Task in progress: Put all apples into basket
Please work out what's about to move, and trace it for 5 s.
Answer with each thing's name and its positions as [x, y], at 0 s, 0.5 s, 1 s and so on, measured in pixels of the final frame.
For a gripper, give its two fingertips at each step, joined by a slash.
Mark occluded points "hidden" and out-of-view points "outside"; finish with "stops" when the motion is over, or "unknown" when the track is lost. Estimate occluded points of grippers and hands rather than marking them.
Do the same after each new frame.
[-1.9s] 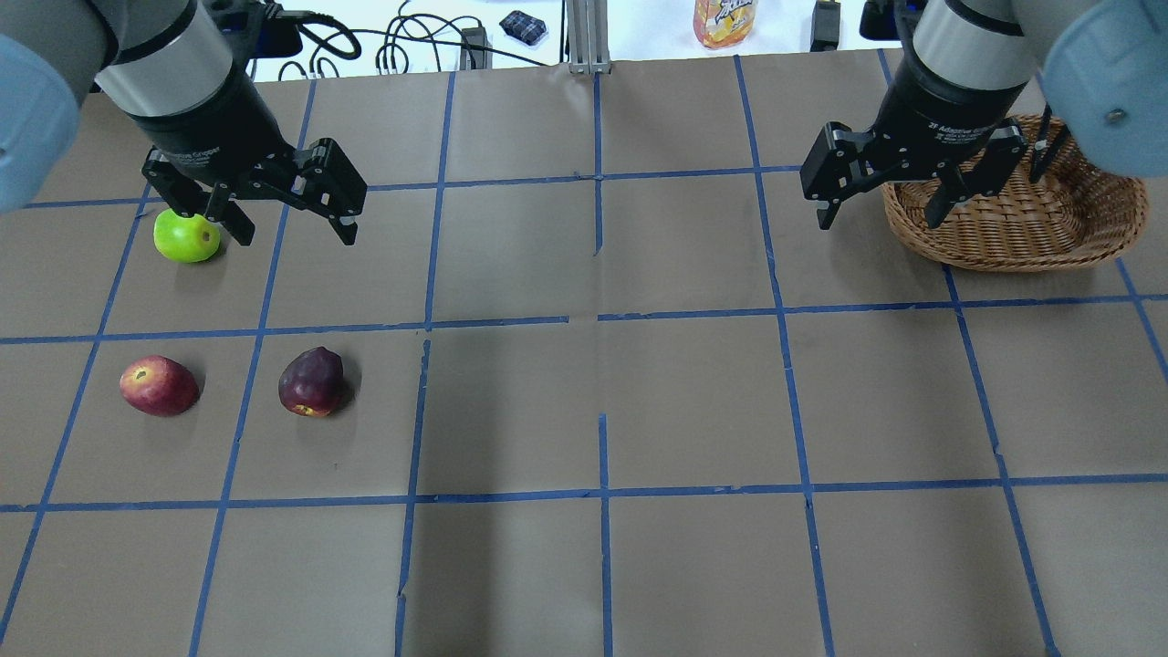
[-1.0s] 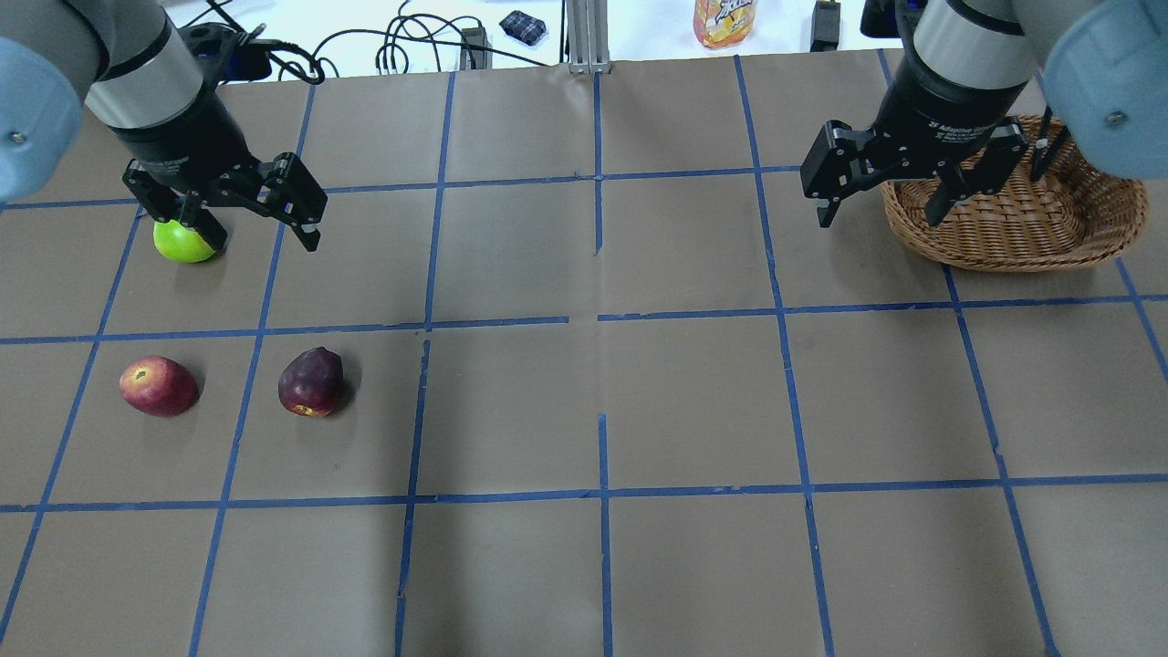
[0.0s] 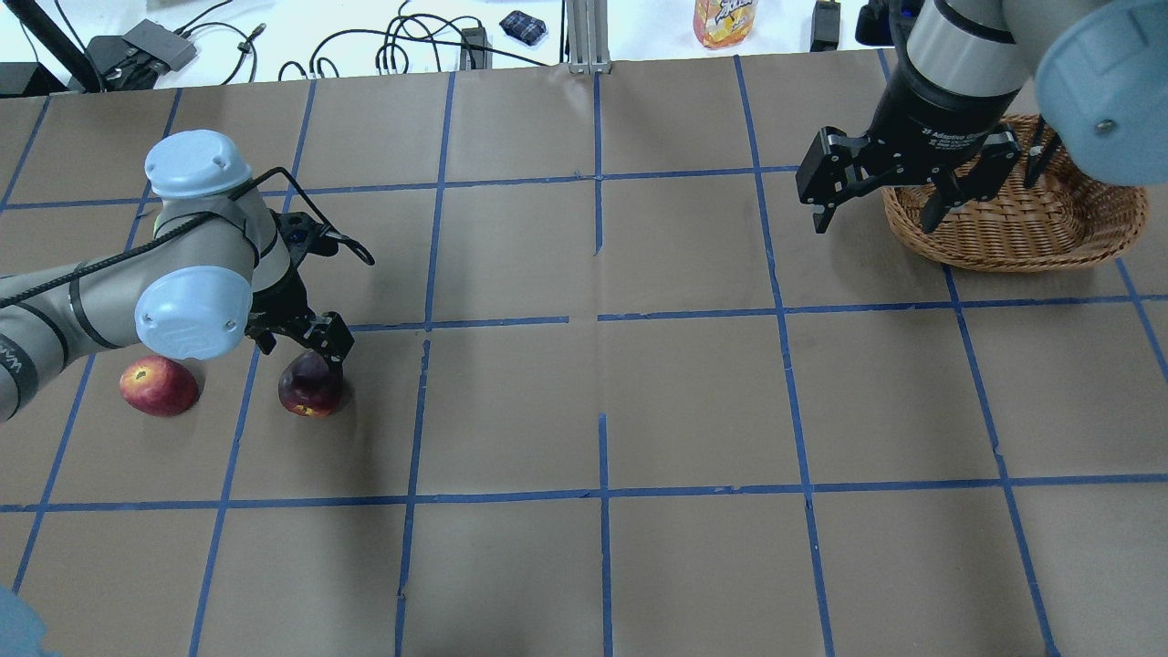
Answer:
dark purple-red apple: [312, 383] [314, 380] [329, 362] [444, 332] [549, 305] [567, 305] [584, 305] stops
robot's left gripper: [275, 348]/[337, 363] [281, 375]/[339, 390] [301, 359]/[354, 364] [401, 316]/[456, 307] [525, 308]/[578, 296] [555, 315]/[608, 304] [512, 284]/[578, 272] [308, 251]/[380, 253] [149, 303]/[219, 311] [103, 351]/[166, 364] [116, 367]/[174, 382]
robot's right gripper: [821, 226]/[919, 225] [821, 227]/[920, 227] [824, 232]/[922, 231] [825, 232]/[923, 231] [823, 232]/[921, 231] [822, 233]/[920, 232] [813, 237]/[908, 236] [758, 240]/[845, 241] [636, 244]/[711, 243] [580, 269]/[648, 269] [572, 285]/[636, 284]

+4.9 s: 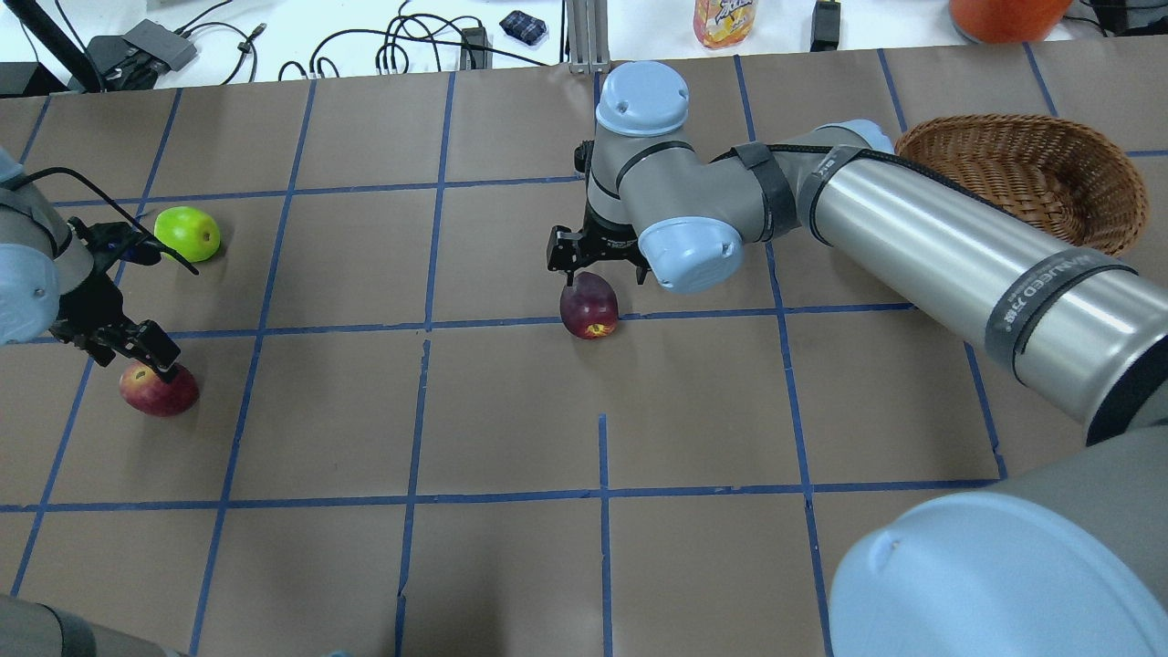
dark purple-red apple: [589, 307] [591, 307] [591, 307] [593, 306] [596, 295] [694, 229] [890, 189] [1064, 192] [1073, 190] stops
red apple: [159, 385] [159, 385] [158, 384] [178, 352] [241, 301] [358, 283] [502, 288] [584, 298] [590, 301] stops
robot's left gripper: [112, 362]/[171, 377] [124, 377]/[180, 391] [134, 384]/[188, 398] [145, 362]/[193, 370] [217, 303]/[271, 307] [332, 289]/[388, 288] [483, 300]/[535, 286] [560, 313]/[607, 289] [566, 317]/[623, 287] [444, 262]/[510, 240] [244, 209]/[310, 209]
robot's right gripper: [572, 281]/[637, 280] [565, 297]/[629, 296] [559, 307]/[622, 307] [561, 317]/[623, 317] [567, 311]/[619, 312] [659, 240]/[714, 249] [859, 191]/[919, 201] [1013, 203]/[1080, 205] [1042, 217]/[1105, 216] [1045, 198]/[1106, 197] [1038, 198]/[1111, 196]

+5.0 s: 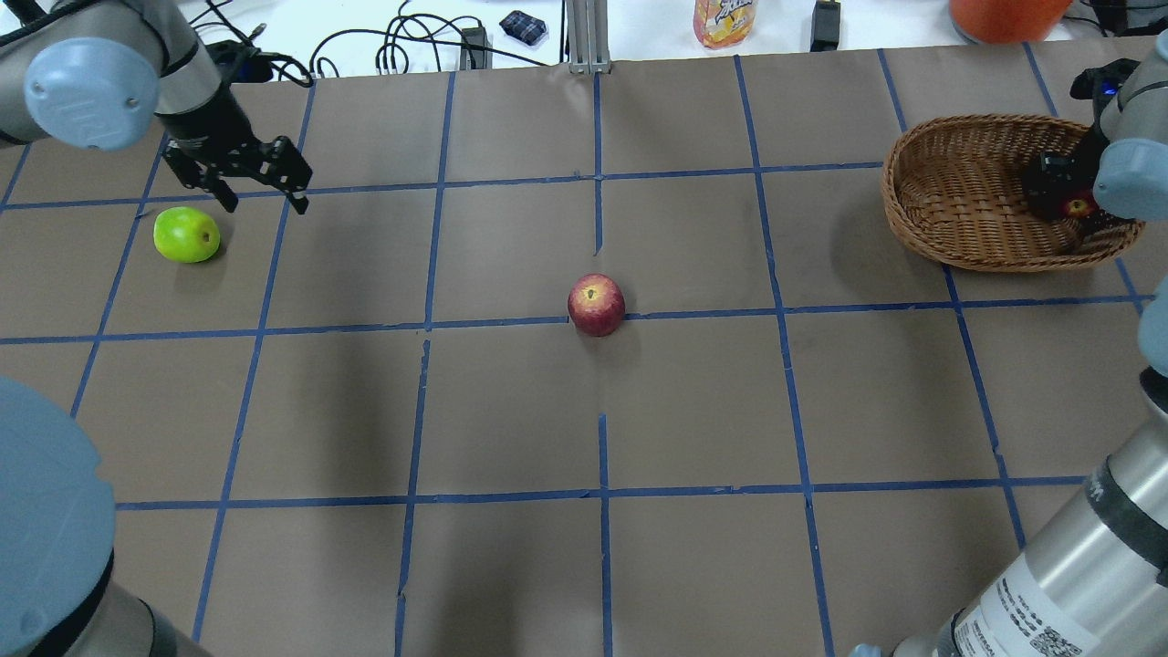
red apple: [595, 305] [595, 305] [595, 305] [595, 305] [595, 305] [595, 305] [595, 305] [594, 305] [614, 267] [736, 180] [923, 141]
green apple: [186, 234] [186, 234] [186, 234] [185, 234] [182, 235] [183, 231] [198, 227] [236, 229] [307, 231] [389, 242] [523, 267]
robot's left gripper: [241, 208]/[306, 209] [161, 174]/[218, 191] [148, 195]/[201, 210] [150, 214]/[202, 228] [144, 239]/[196, 250] [156, 241]/[197, 248] [168, 235]/[211, 240] [207, 246]/[252, 246] [286, 241]/[337, 236] [359, 261]/[411, 252] [497, 277]/[547, 263]
robot's right gripper: [1038, 198]/[1111, 196] [1044, 187]/[1119, 186] [992, 171]/[1071, 172] [789, 181]/[863, 192] [640, 231]/[708, 252] [588, 265]/[652, 286] [563, 286]/[625, 304] [564, 304]/[623, 320] [577, 284]/[628, 296] [698, 182]/[754, 197] [898, 136]/[962, 143]

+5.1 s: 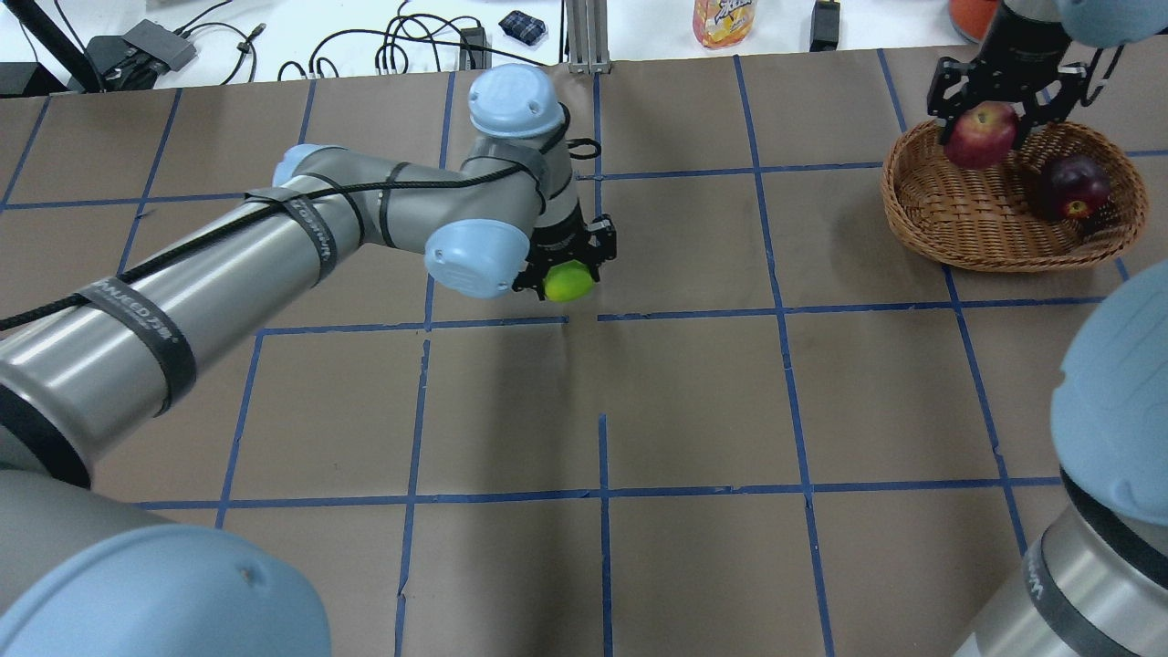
red apple: [980, 133] [1012, 165] [1024, 183] [1024, 193] [1024, 190] [1024, 190] hidden [1024, 190] stops
green apple: [566, 276] [601, 308] [616, 320] [617, 318] [617, 318] [617, 318] [617, 318] [617, 318] [617, 318] [617, 318] [641, 295]
robot's left gripper: [541, 292]/[589, 276] [592, 335]/[642, 316] [576, 322]/[638, 300] [498, 296]/[574, 274] [354, 288]/[438, 284] [299, 269]/[392, 274] [290, 222]/[381, 232] [282, 225]/[373, 234] stops
robot's right gripper: [942, 140]/[1007, 145] [992, 168]/[1055, 170] [989, 193]/[1048, 195] [992, 196]/[1063, 199] [976, 173]/[1052, 176] [781, 176]/[856, 177] [620, 250]/[691, 246] [592, 299]/[658, 293] [585, 311]/[649, 307] [581, 321]/[645, 317] [609, 309]/[658, 304]

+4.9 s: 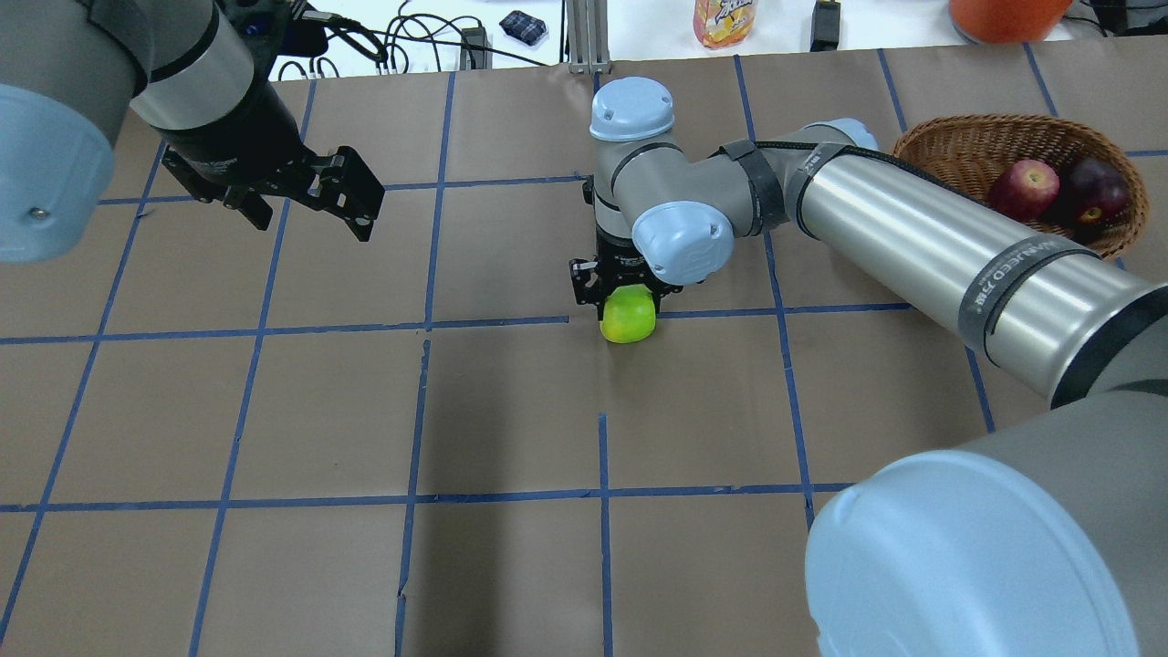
green apple: [628, 312] [696, 242] [854, 158] [966, 172] [976, 189] [973, 207] [969, 219] stops
robot's right gripper: [600, 316]/[655, 310] [659, 246]/[711, 243] [831, 158]/[889, 154] [942, 173]/[999, 171] [955, 195]/[1010, 193] [946, 203]/[1002, 200] [943, 185]/[1014, 180] [878, 160]/[965, 155] [783, 225]/[878, 225] [800, 251]/[894, 249] [823, 248]/[918, 250]

